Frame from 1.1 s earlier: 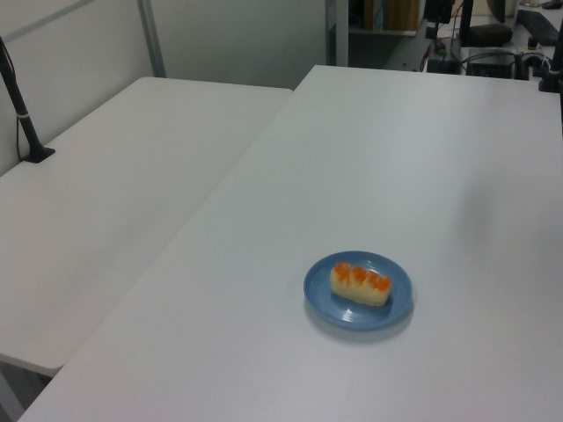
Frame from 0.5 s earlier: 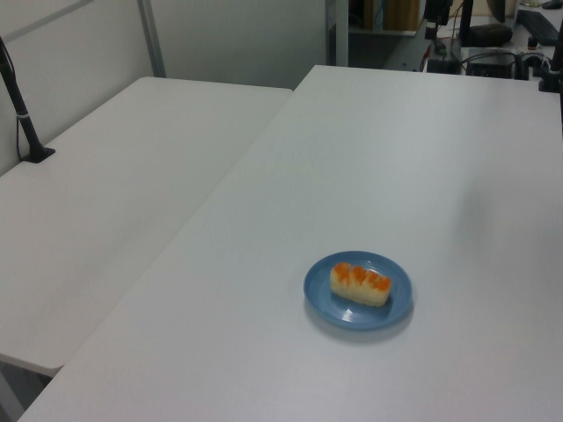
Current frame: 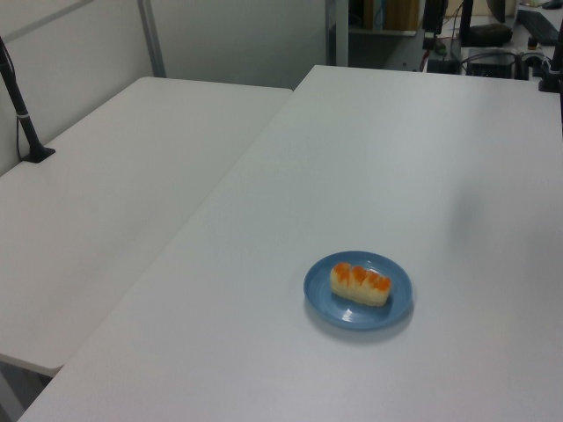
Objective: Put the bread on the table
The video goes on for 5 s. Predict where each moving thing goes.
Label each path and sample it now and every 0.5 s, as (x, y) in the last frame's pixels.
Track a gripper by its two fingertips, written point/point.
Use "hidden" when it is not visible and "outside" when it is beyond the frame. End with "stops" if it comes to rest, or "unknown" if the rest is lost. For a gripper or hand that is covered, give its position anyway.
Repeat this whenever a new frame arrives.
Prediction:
yellow bread with orange top: (361, 285) (361, 285) (361, 285) (361, 285) (360, 285) (359, 283) (361, 259) (378, 186) (418, 125) (442, 118) (446, 126)
gripper: (435, 36)/(428, 51) (417, 73)/(417, 90) (392, 140)/(383, 161) (378, 220)/(369, 246) (372, 251)/(360, 279) (369, 269)/(361, 293) (361, 277)/(359, 282) (382, 190)/(380, 193) (420, 122)/(419, 125) (449, 116)/(449, 118) (449, 127)/(449, 129)

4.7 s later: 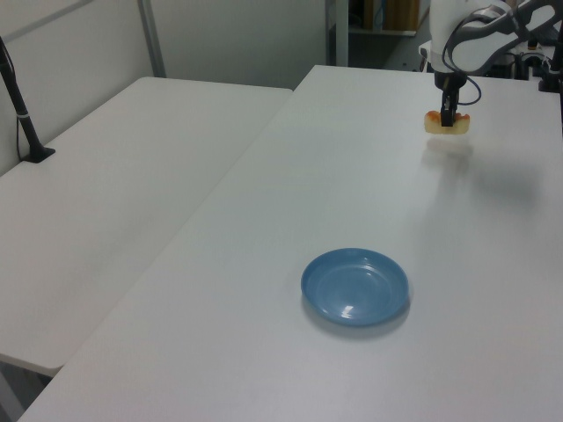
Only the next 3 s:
gripper: (451, 124)/(451, 126) (450, 130)/(449, 134) (460, 103)/(453, 124) (460, 61)/(447, 79) (455, 27)/(433, 41) (443, 33)/(421, 47) (433, 29)/(417, 43)

